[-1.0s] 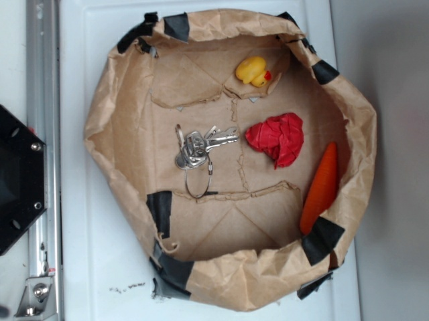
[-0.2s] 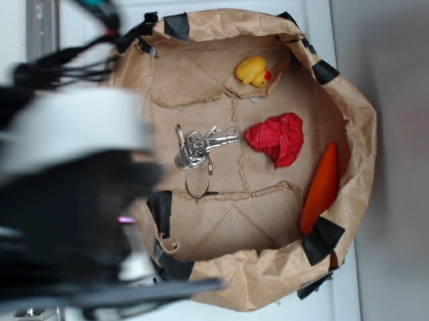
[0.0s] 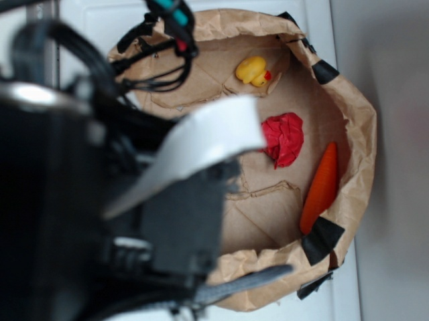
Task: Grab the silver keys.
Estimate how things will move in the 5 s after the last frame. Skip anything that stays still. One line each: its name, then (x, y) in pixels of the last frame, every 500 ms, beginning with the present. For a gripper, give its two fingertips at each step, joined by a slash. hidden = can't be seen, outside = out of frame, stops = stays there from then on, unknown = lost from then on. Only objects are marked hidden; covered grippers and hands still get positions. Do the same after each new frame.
black robot gripper: (158, 181)/(168, 234) (169, 153)/(179, 209) (194, 110)/(198, 160) (180, 113)/(181, 158) (179, 118)/(176, 157) (187, 117)/(184, 155) (207, 109)/(201, 149) (213, 113)/(201, 153) (214, 112)/(200, 152) (218, 115)/(198, 151) (219, 123)/(195, 158)

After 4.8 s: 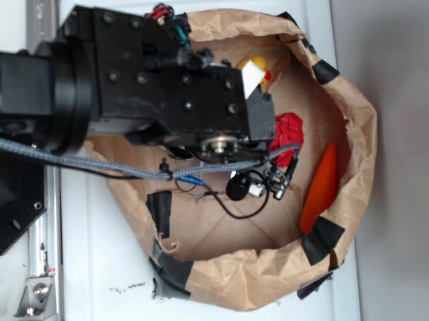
black robot gripper: (220, 117)/(198, 152) (218, 131)/(192, 166) (218, 134)/(191, 169) (213, 136)/(189, 171) (210, 137)/(188, 171) (206, 136)/(186, 167) (200, 138)/(188, 159) (215, 136)/(208, 149) (246, 127)/(238, 140) (245, 117)/(237, 130) (231, 110)/(225, 124)

